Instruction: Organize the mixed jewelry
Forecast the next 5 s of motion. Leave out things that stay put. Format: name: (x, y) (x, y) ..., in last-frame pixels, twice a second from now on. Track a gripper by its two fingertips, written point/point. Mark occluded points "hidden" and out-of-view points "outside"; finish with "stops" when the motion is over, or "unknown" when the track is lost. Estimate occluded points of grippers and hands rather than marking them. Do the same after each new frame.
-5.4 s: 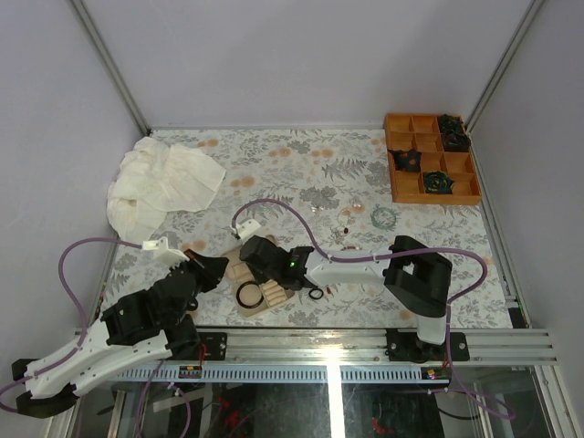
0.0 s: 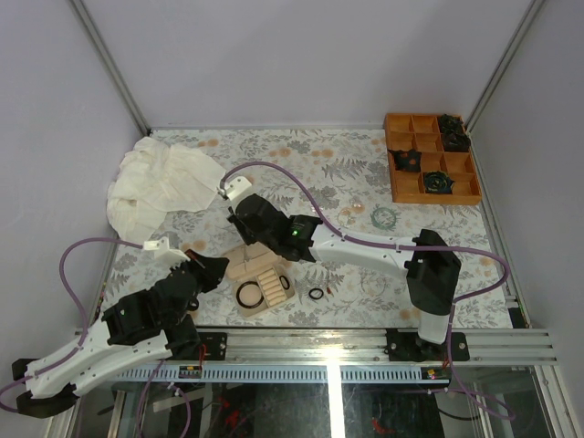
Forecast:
robot's left gripper: (227, 259)/(227, 259) (230, 260)/(231, 260) (239, 263)/(240, 263) (240, 262)/(240, 262) (239, 261)/(239, 261) (238, 261)/(238, 261) (237, 260)/(237, 260) (233, 257)/(233, 257) (236, 261)/(236, 261) (242, 271)/(245, 270) (241, 271)/(244, 270)
robot's right gripper: (241, 222)/(241, 222) (244, 218)/(244, 218) (248, 222)/(248, 222) (254, 232)/(254, 232) (255, 236)/(255, 236) (259, 244)/(259, 244) (257, 247)/(261, 244) (254, 255)/(260, 250) (256, 260)/(266, 248) (270, 237)/(285, 221) (262, 247)/(273, 230)

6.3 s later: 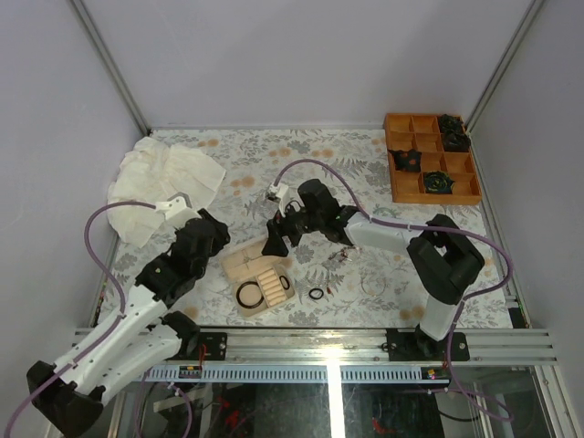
open beige jewelry box: (258, 276) (258, 277) (258, 277) (258, 277) (258, 277) (258, 277) (258, 277) (259, 279) (258, 283) (255, 290) (253, 294)
large black bangle: (249, 295) (250, 296) (250, 296) (250, 297) (250, 297) (250, 297) (250, 297) (253, 298) (252, 302) (247, 307) (243, 310)
small oval black ring: (284, 282) (284, 283) (285, 284) (285, 284) (285, 284) (285, 284) (285, 284) (286, 282) (285, 286) (282, 297) (279, 304)
robot's left gripper: (216, 229)/(225, 224) (237, 225)/(241, 223) (242, 238)/(244, 238) stops
robot's right gripper: (262, 252)/(271, 236) (264, 253)/(272, 237) (264, 251)/(272, 235) (271, 243)/(283, 225) (264, 264)/(271, 245) (262, 278)/(266, 256) (260, 272)/(263, 250) (258, 276)/(260, 255) (258, 271)/(259, 260) (259, 275)/(259, 266) (260, 278)/(260, 277)

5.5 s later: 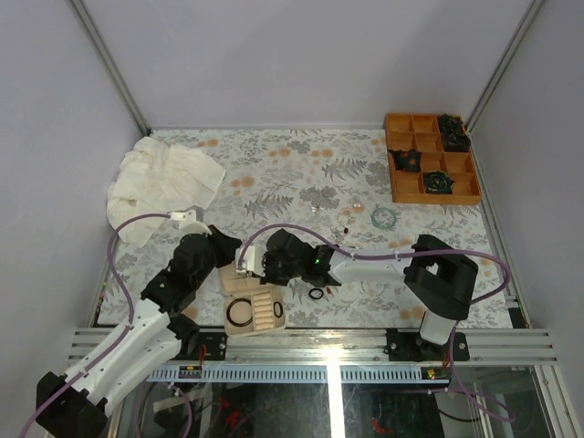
open beige jewelry box: (252, 297) (269, 288) (290, 283) (295, 277) (298, 272) (298, 270) (295, 269) (292, 269) (289, 268) stops
small round black ring: (316, 293) (325, 289) (338, 283) stops
large black bangle: (240, 312) (259, 303) (289, 300) (292, 294) (291, 288) (288, 286) (284, 284) (279, 281) (274, 278) stops
small oval black ring: (277, 309) (295, 298) (323, 283) (326, 278) (324, 274) (323, 275) (320, 278) (314, 283) (307, 287) stops
robot's left gripper: (239, 240)/(240, 239) (238, 240)/(239, 239) (252, 258)/(253, 258) (239, 262)/(243, 261) (243, 265)/(246, 263) (271, 284)/(273, 284) (265, 264)/(267, 263) (262, 248)/(264, 247) (261, 243)/(263, 242) (268, 273)/(271, 272) (267, 287)/(270, 287)
robot's right gripper: (261, 275)/(261, 275) (278, 264)/(278, 264) (291, 257)/(291, 257) (291, 256)/(291, 256) (299, 248)/(299, 248) (301, 245)/(301, 245) (303, 246)/(303, 246) (305, 252)/(305, 252) stops

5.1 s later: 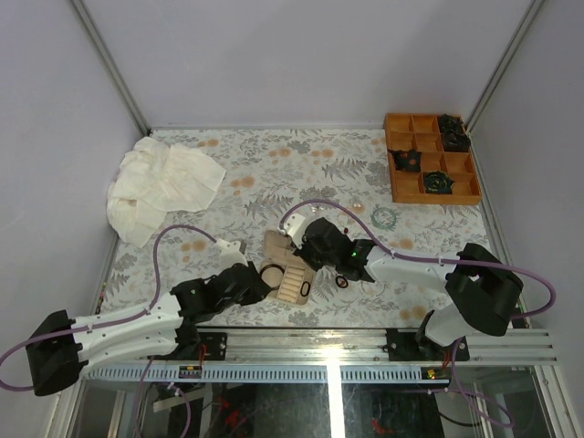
open beige jewelry box: (287, 267) (287, 268) (287, 268) (289, 266) (291, 264) (294, 262) (296, 263) (299, 264) stops
large black bangle: (272, 277) (272, 277) (271, 276) (272, 274) (273, 272) (275, 269) (277, 270) (279, 270) stops
robot's left gripper: (267, 288)/(270, 288) (259, 291)/(269, 289) (254, 292)/(268, 289) (253, 285)/(261, 283) (252, 283)/(260, 281) (255, 280)/(263, 278) (256, 279)/(264, 278) (259, 280)/(266, 278) (263, 281)/(270, 279) stops
robot's right gripper: (302, 253)/(302, 253) (302, 253)/(302, 253) (301, 255)/(301, 255) (298, 258)/(298, 258) (295, 262)/(295, 262) (287, 270)/(287, 270) (281, 252)/(294, 240) (287, 253)/(299, 249) (297, 252)/(305, 250) (301, 250)/(307, 248) (300, 248)/(306, 247)

